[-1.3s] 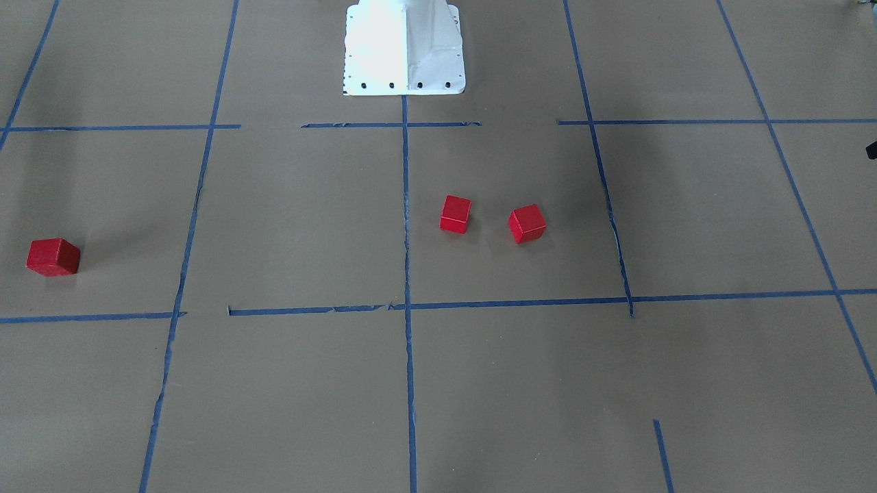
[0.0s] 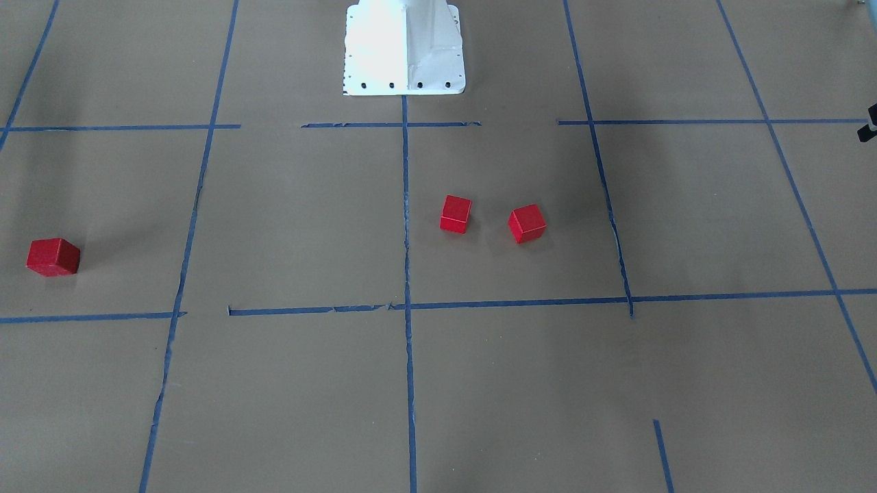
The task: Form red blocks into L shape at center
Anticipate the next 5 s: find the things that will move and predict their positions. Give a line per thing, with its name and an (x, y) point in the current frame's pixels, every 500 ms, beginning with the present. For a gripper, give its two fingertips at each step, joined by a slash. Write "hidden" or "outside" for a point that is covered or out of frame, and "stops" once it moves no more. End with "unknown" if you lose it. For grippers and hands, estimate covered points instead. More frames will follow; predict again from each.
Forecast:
red block: (53, 257) (53, 257) (53, 257) (53, 257) (53, 257) (53, 257) (59, 256) (76, 252) (229, 214) (351, 185) (378, 183)
robot's right gripper: outside outside outside outside (55, 241)/outside (66, 248)/(12, 259) (64, 254)/(25, 261) (86, 248)/(54, 255) (250, 206)/(222, 215) (382, 180)/(355, 185) (420, 185)/(393, 187)

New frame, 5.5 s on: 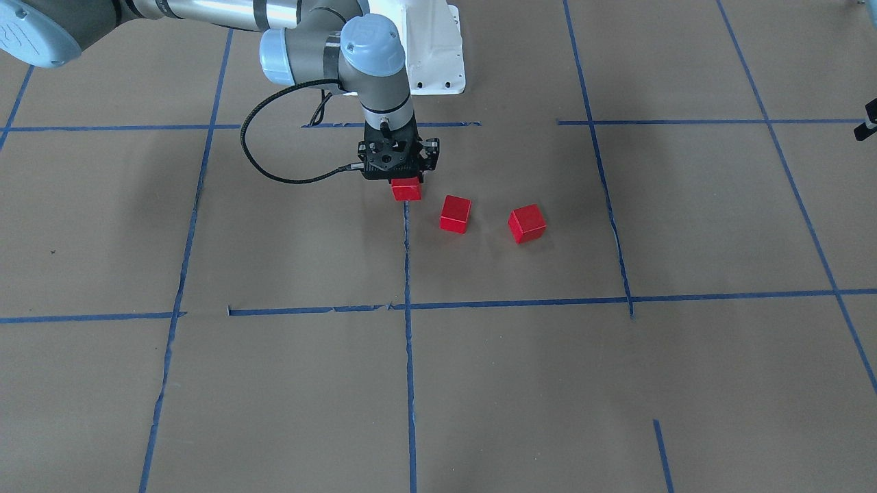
robot's left gripper: outside/(855, 122) outside/(854, 121) outside/(853, 121) outside/(851, 119) (840, 142)/(795, 131) (727, 164)/(684, 150) (610, 185)/(565, 172) (527, 210)/(480, 200) (497, 215)/(448, 206) (488, 222)/(441, 216) (480, 221)/(434, 215)
robot's right gripper: (419, 184)/(393, 185) (419, 184)/(393, 186) (420, 184)/(392, 185) (428, 176)/(384, 177) (413, 163)/(363, 167) (353, 153)/(301, 159) (297, 163)/(243, 170) (271, 164)/(217, 170) stops

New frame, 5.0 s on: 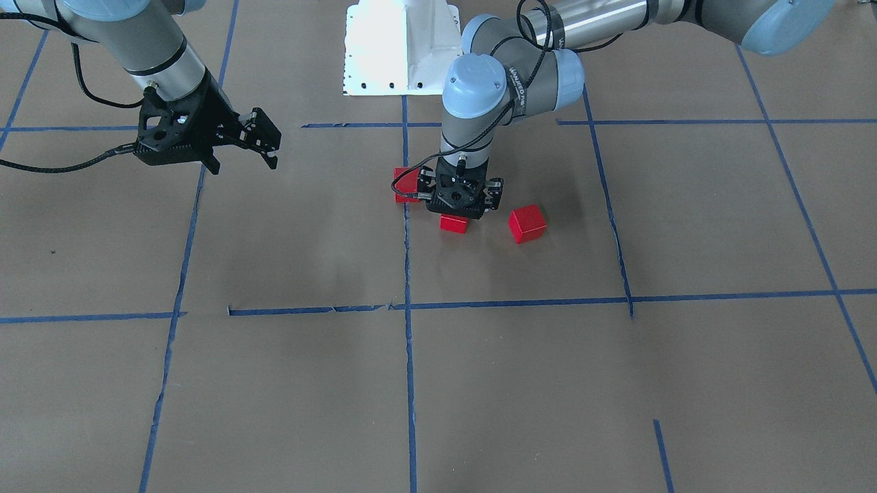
red block: (455, 214) (449, 215) (442, 216) (428, 216) (414, 215) (412, 209) stops
robot's left gripper: (480, 221)/(434, 215) (473, 225)/(438, 220) (463, 227)/(435, 224) (436, 233)/(408, 232) (430, 225)/(403, 228) (427, 220)/(399, 224) (421, 215)/(394, 218) (421, 215)/(394, 217) (422, 215)/(395, 218) (425, 210)/(386, 213) (427, 204)/(378, 206)
robot's right gripper: (274, 167)/(220, 172) (273, 169)/(220, 174) (272, 169)/(218, 174) (255, 179)/(200, 182) stops

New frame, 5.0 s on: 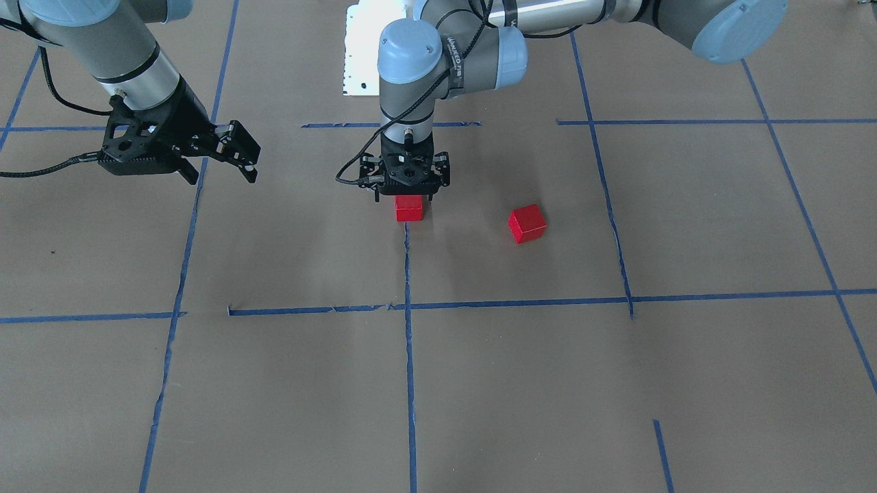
red block: (526, 223) (526, 223) (526, 223) (526, 223) (526, 223) (526, 223) (527, 224) (528, 224) (516, 217) (495, 204) (475, 195)
robot's left gripper: (429, 205)/(380, 208) (494, 213)/(445, 218) (565, 207)/(521, 219) (564, 211)/(522, 226) (552, 215)/(511, 229) (545, 216)/(508, 227) (545, 220)/(511, 231) (544, 225)/(516, 234) (541, 222)/(517, 233) (508, 199)/(497, 220) (476, 184)/(476, 207)
robot's right gripper: (253, 180)/(198, 182) (250, 180)/(196, 182) (225, 187)/(171, 186) (221, 188)/(167, 186) stops

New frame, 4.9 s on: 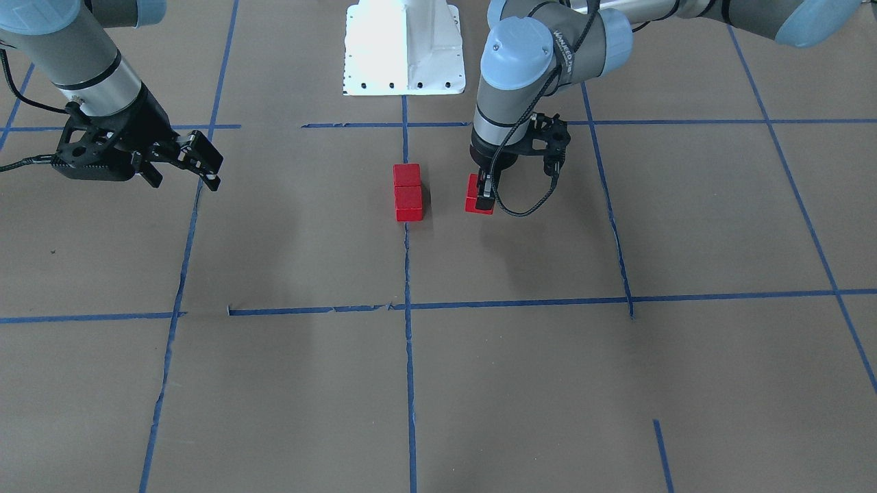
red block: (480, 194) (464, 196) (448, 198) (437, 199) stops
robot's left gripper: (486, 187)/(484, 211) (455, 181)/(455, 205) (440, 194)/(442, 217) (437, 195)/(440, 218) (437, 196)/(440, 219) (432, 186)/(437, 223) (439, 183)/(441, 221) (500, 171)/(483, 204) (603, 175)/(567, 197) (729, 175)/(682, 185) (858, 161)/(802, 162)
robot's right gripper: (215, 188)/(161, 185) (216, 187)/(162, 185) (216, 187)/(162, 185) (216, 187)/(163, 185) (217, 187)/(163, 184) (218, 187)/(164, 184) (218, 186)/(164, 184) (194, 187)/(140, 185) (120, 179)/(63, 182) (12, 171)/outside outside

